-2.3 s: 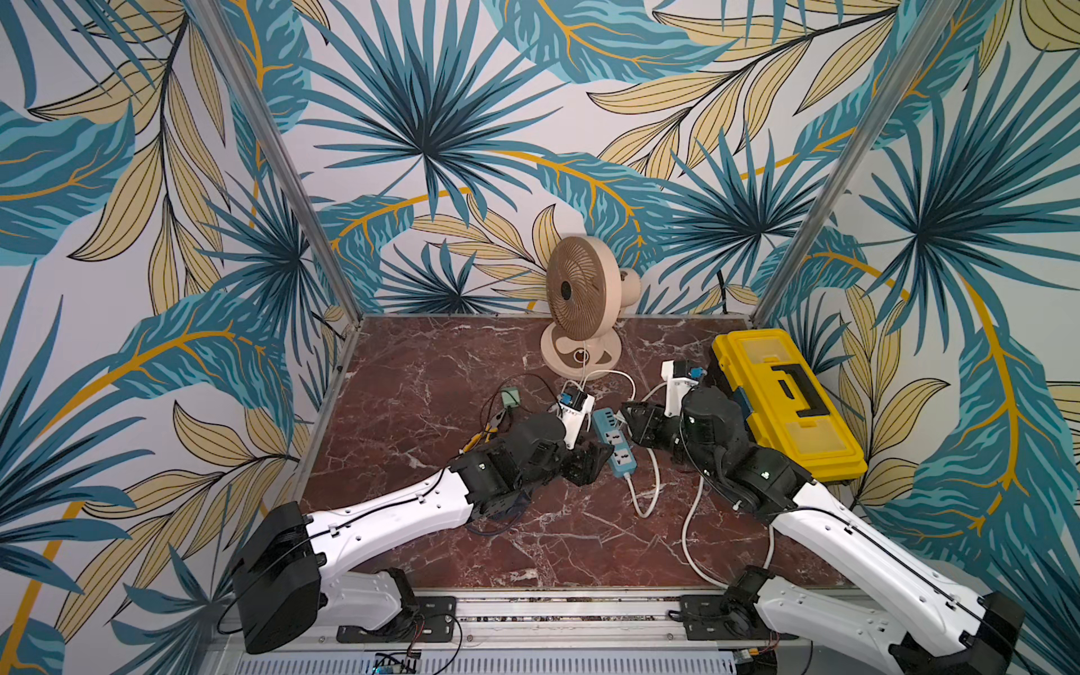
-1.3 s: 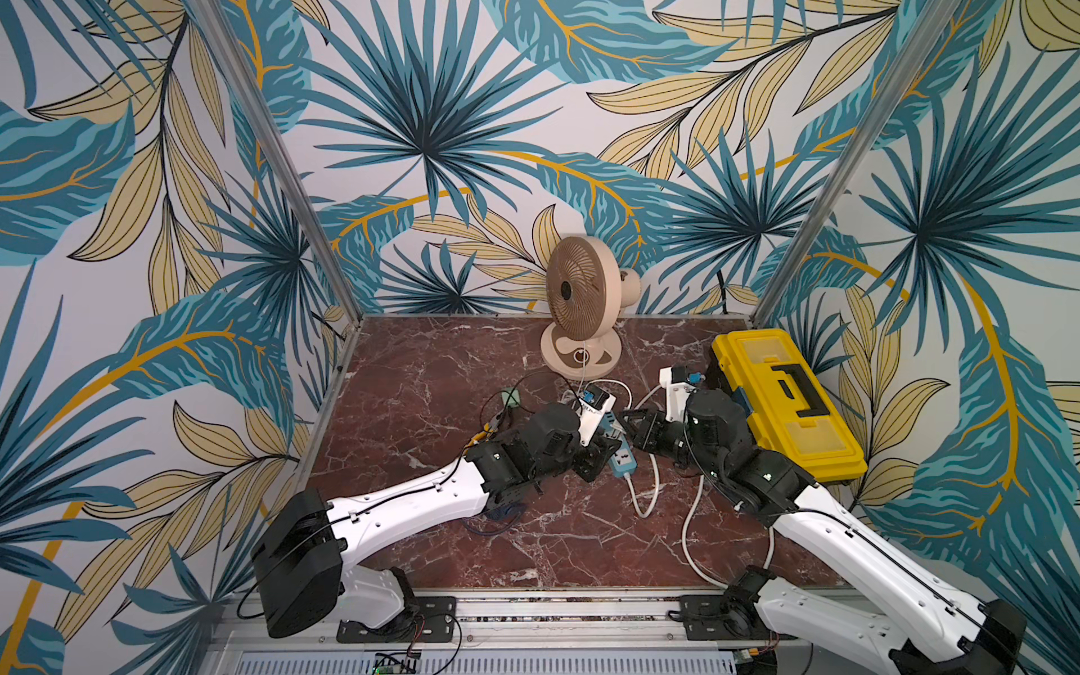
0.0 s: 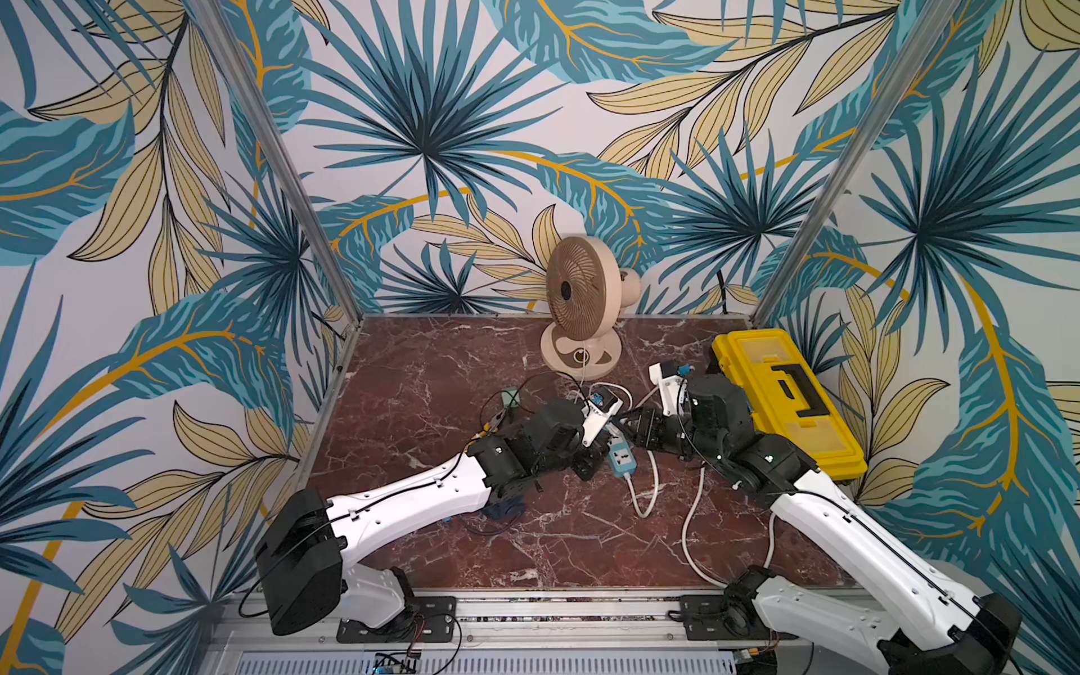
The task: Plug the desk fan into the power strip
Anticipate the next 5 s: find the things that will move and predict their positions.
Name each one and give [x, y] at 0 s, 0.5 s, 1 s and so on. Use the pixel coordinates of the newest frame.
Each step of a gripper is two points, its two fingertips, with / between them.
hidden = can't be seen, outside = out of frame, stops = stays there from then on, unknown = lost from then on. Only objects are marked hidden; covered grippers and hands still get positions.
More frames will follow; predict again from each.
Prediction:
white fan cord: [606, 400] [604, 401] [592, 414] [587, 424] [586, 426] [584, 430] [585, 432] [580, 416] [574, 396] [567, 376] [568, 389]
robot's left gripper: [608, 436]/[610, 437] [607, 432]/[608, 434] [557, 404]/[597, 435] [483, 402]/[531, 411] [482, 409]/[529, 417] [481, 410]/[528, 418] [458, 411]/[505, 413] [463, 406]/[507, 408] [467, 394]/[511, 399] [479, 375]/[512, 378] [486, 394]/[520, 396]
robot's right gripper: [613, 420]/[619, 421] [607, 424]/[613, 426] [610, 423]/[615, 423] [608, 426]/[613, 425] [607, 433]/[613, 432] [607, 439]/[613, 438] [597, 436]/[622, 432] [596, 464]/[625, 459] [587, 447]/[588, 447] [591, 369]/[592, 369] [634, 348]/[639, 350]

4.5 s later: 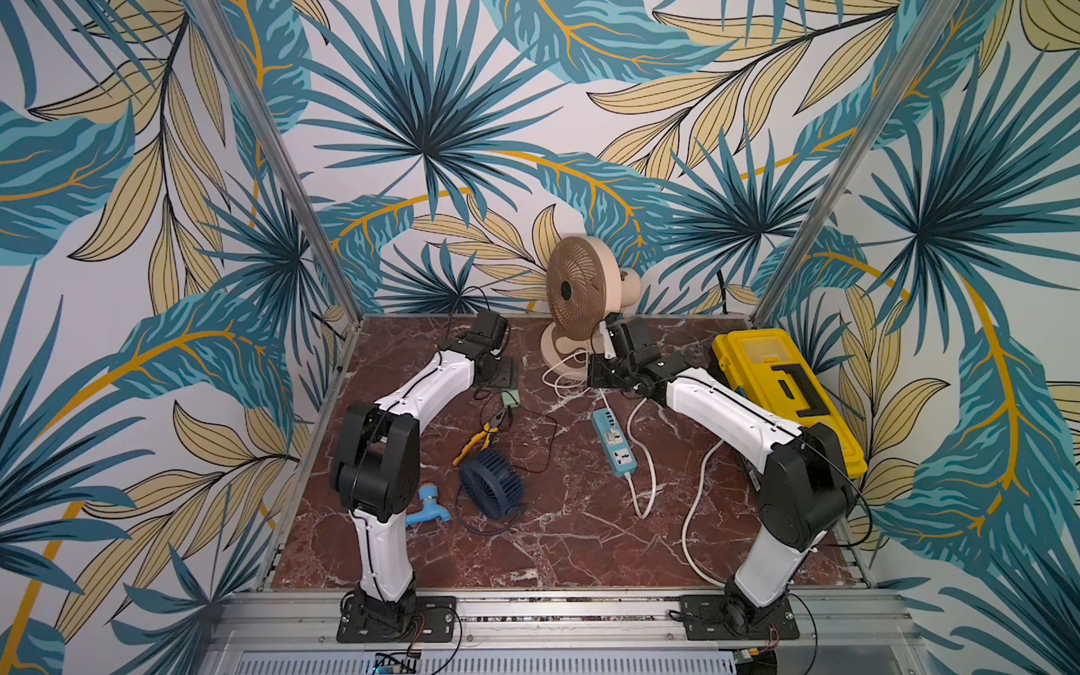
green plug adapter: [510, 397] [510, 397] [510, 397] [510, 397] [534, 381] [556, 379] [576, 398] [596, 417] [611, 435] [603, 454] [601, 455]
white fan cord: [567, 376] [568, 389] [568, 402] [569, 415] stops
robot's left gripper: [479, 375]/[512, 378] [486, 394]/[520, 396] [508, 398]/[524, 399] [516, 383]/[534, 385] [526, 364]/[543, 362] [558, 380]/[573, 387] [586, 399]/[601, 413] [575, 398]/[609, 428] [559, 387]/[584, 408] [582, 416]/[589, 429] [590, 428]/[593, 439]
robot's right gripper: [591, 368]/[593, 368] [634, 348]/[639, 350] [625, 349]/[660, 363] [623, 349]/[655, 363] [596, 374]/[617, 381] [602, 362]/[615, 364] [582, 395]/[595, 395] [594, 404]/[602, 404] [608, 417]/[616, 415] [596, 437]/[602, 434] [593, 439]/[598, 438]

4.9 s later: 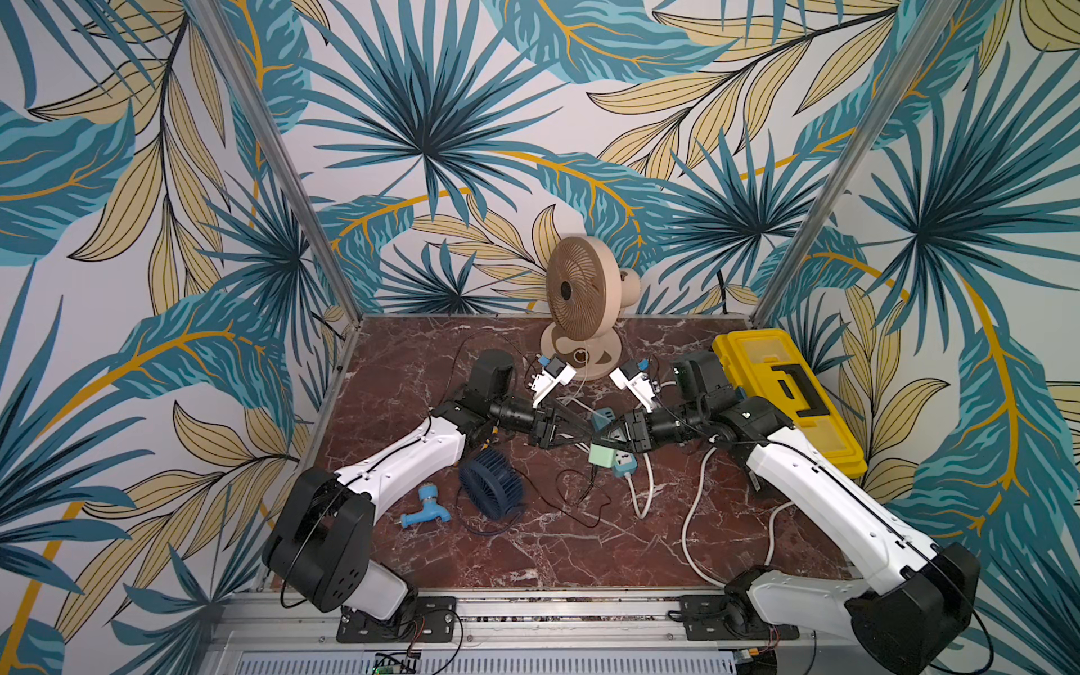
green plug adapter: [601, 456] [603, 451] [603, 454] [595, 485] [616, 520] [631, 535] [631, 535] [631, 535] [631, 535] [634, 538] [632, 530]
robot's left gripper: [590, 429]/[592, 439] [593, 427]/[593, 439] [597, 437]/[595, 448] [610, 451]/[610, 452] [591, 413]/[593, 416] [546, 427]/[565, 430] [512, 418]/[535, 420] [498, 417]/[522, 419] [490, 414]/[515, 416] stops
robot's right gripper: [593, 439]/[598, 438] [595, 432]/[599, 431] [595, 430]/[598, 429] [590, 428]/[594, 426] [602, 422]/[611, 421] [605, 502]/[624, 492] [611, 533]/[641, 502] [609, 542]/[627, 497] [631, 564]/[640, 520] [633, 555]/[637, 526] [626, 546]/[630, 525]

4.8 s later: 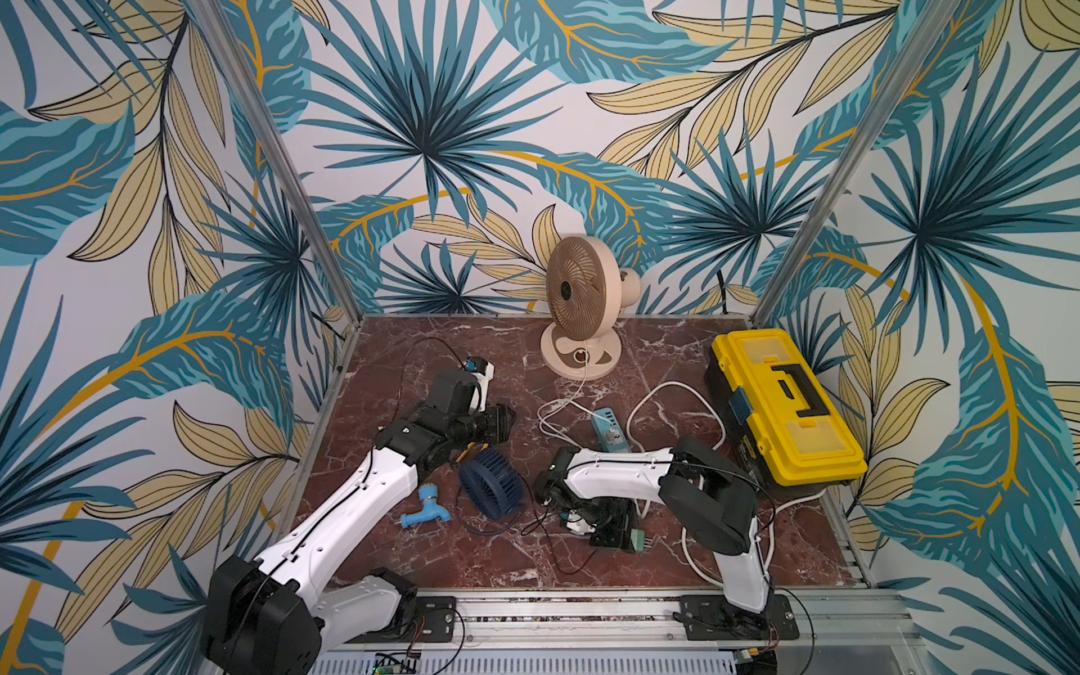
green plug adapter: [636, 540] [624, 514] [613, 488] [601, 462] [591, 460] [582, 466] [580, 467] [579, 456] [587, 467] [591, 478] [588, 480]
robot's left gripper: [490, 414]/[515, 416] [484, 412]/[510, 414] [506, 432]/[531, 438] [529, 454]/[555, 469] [561, 468]/[584, 491] [560, 465]/[579, 483] [567, 474]/[576, 483] [572, 466]/[580, 475] [581, 476]/[587, 486] [584, 484]/[589, 494] [582, 484]/[584, 496]
robot's right gripper: [633, 550]/[636, 529] [598, 520]/[605, 500] [588, 491]/[604, 478] [596, 469]/[613, 466] [583, 465]/[599, 465] [572, 471]/[585, 472] [570, 471]/[591, 473] [597, 479]/[622, 466] [622, 474]/[643, 454] [599, 450]/[615, 429] [596, 486]/[603, 467]

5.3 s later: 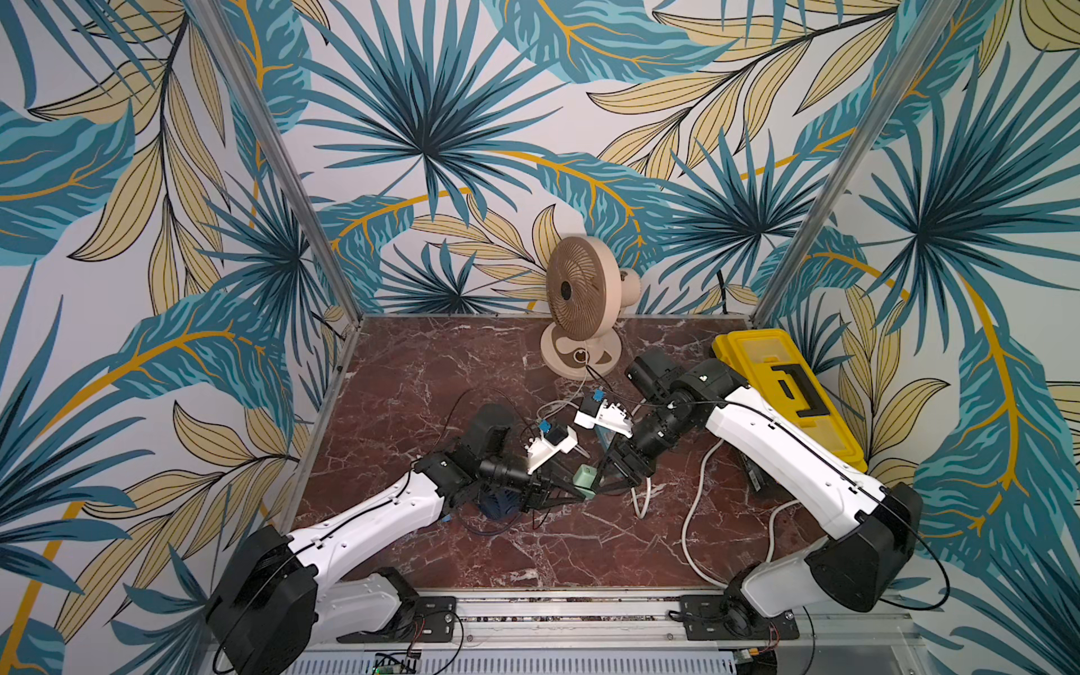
green plug adapter: [586, 479] [582, 478] [580, 478] hidden hidden hidden hidden hidden [618, 454] stops
robot's left gripper: [582, 487]/[584, 499] [580, 487]/[582, 499] [569, 456]/[584, 493] [527, 419]/[562, 447] [518, 416]/[555, 440] [517, 418]/[555, 443] [517, 419]/[555, 443] [506, 413]/[547, 433] [445, 395]/[497, 402] [386, 414]/[436, 404] [389, 430]/[433, 422]
robot's right gripper: [594, 490]/[599, 476] [586, 487]/[590, 478] [591, 485]/[595, 478] [629, 473]/[640, 469] [619, 455]/[631, 453] [618, 460]/[630, 458] [612, 457]/[624, 455] [600, 439]/[629, 433] [628, 411]/[674, 400] [674, 413]/[724, 408] [693, 427]/[740, 430]

